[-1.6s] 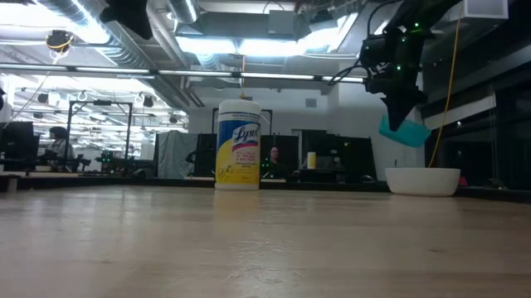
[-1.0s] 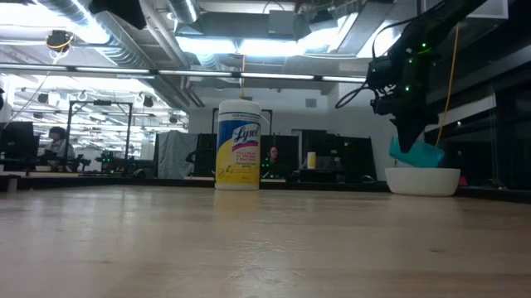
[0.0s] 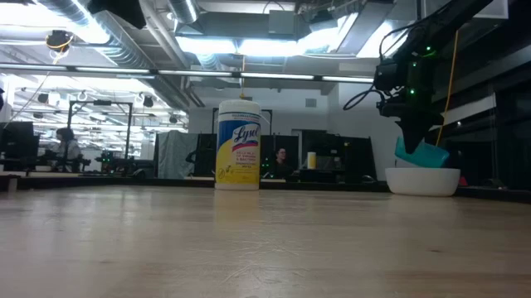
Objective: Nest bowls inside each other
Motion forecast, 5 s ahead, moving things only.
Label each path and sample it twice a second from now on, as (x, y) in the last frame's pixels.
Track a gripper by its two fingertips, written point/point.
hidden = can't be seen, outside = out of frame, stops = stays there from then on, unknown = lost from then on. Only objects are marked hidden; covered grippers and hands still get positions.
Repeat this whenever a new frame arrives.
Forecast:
teal bowl: (421, 153) (419, 159) (417, 164) (415, 164) (388, 161) (380, 175) (383, 183) stops
robot's left gripper: (142, 27)/(145, 25) (142, 27)/(145, 25) (142, 27)/(145, 25) (143, 27)/(146, 24) (147, 24)/(150, 22) (152, 24)/(155, 22) (155, 29)/(158, 25) (150, 30)/(153, 26) (149, 30)/(152, 27) (149, 30)/(152, 26) (144, 31)/(147, 27)
robot's right gripper: (409, 153)/(409, 153) (407, 157)/(407, 157) (402, 156)/(406, 157) (399, 155)/(405, 157) (364, 134)/(367, 137) (358, 121)/(362, 126) (349, 105)/(352, 112) (365, 137)/(368, 142) (368, 152)/(372, 157) (368, 163)/(372, 167) (345, 153)/(350, 158)

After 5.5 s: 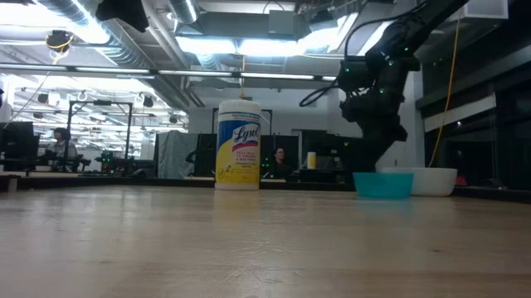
teal bowl: (382, 185) (382, 185) (380, 183) (377, 156) (383, 135) (404, 147) (412, 162) (415, 167) (414, 169) (417, 176) (418, 178)
robot's left gripper: (144, 31)/(147, 27) (145, 30)/(148, 25) (145, 30)/(148, 25) (145, 30)/(148, 25) (145, 30)/(148, 25) (145, 30)/(148, 25) (145, 30)/(148, 25) (145, 30)/(148, 26) (145, 30)/(148, 26) (145, 30)/(148, 26) (151, 42)/(154, 38)
robot's right gripper: (366, 161)/(371, 164) (371, 172)/(377, 177) (373, 179)/(374, 179) (342, 124)/(342, 124) (373, 118)/(373, 118) (393, 134)/(393, 134) (404, 155)/(404, 155) (404, 156)/(404, 157) (398, 156)/(402, 156) (400, 157)/(408, 156) (378, 143)/(385, 148)

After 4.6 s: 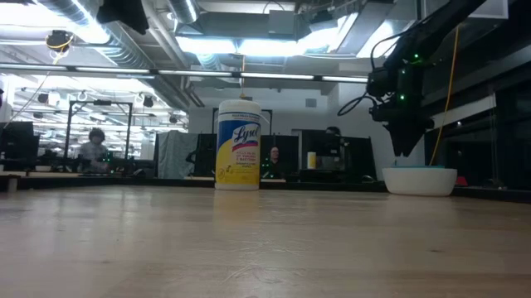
robot's left gripper: (145, 32)/(147, 28) (163, 35)/(165, 30) outside outside outside outside outside outside outside outside outside
robot's right gripper: (397, 156)/(405, 156) (354, 118)/(359, 127) outside/(310, 13) outside outside outside outside outside outside outside outside

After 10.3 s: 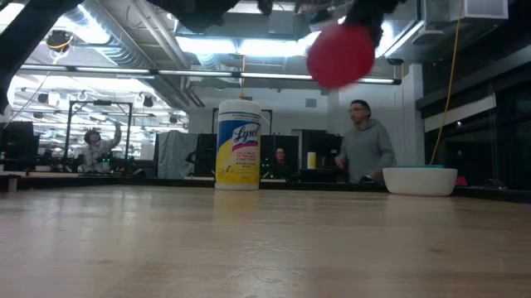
red bowl: (340, 55) (374, 96) (399, 135) (412, 151) (420, 155) (423, 162) (422, 166) (421, 170) stops
robot's right gripper: (343, 23)/(343, 23) (371, 90)/(371, 90) (390, 136)/(390, 136) (395, 143)/(395, 143) (402, 144)/(402, 144) (406, 155)/(406, 155) (401, 154)/(407, 155) (377, 144)/(392, 151) outside outside outside

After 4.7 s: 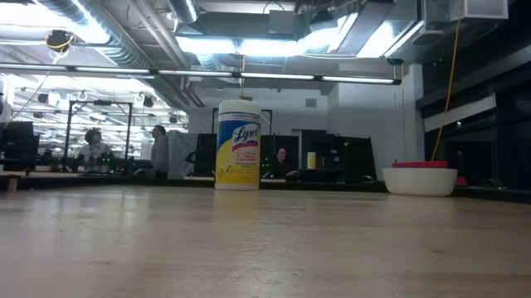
robot's left gripper: outside outside outside (147, 35)/(146, 33) (145, 65)/(144, 64) (151, 105)/(151, 105) (151, 118)/(151, 118) (149, 120)/(149, 119) (152, 116)/(152, 115) stops
robot's right gripper: outside outside (408, 19)/(408, 30) (393, 64)/(393, 71) (394, 89)/(394, 95) (394, 91)/(393, 96) (390, 83)/(388, 90) (384, 80)/(380, 88) (381, 77)/(377, 86) (395, 74)/(393, 82) (409, 80)/(407, 84)

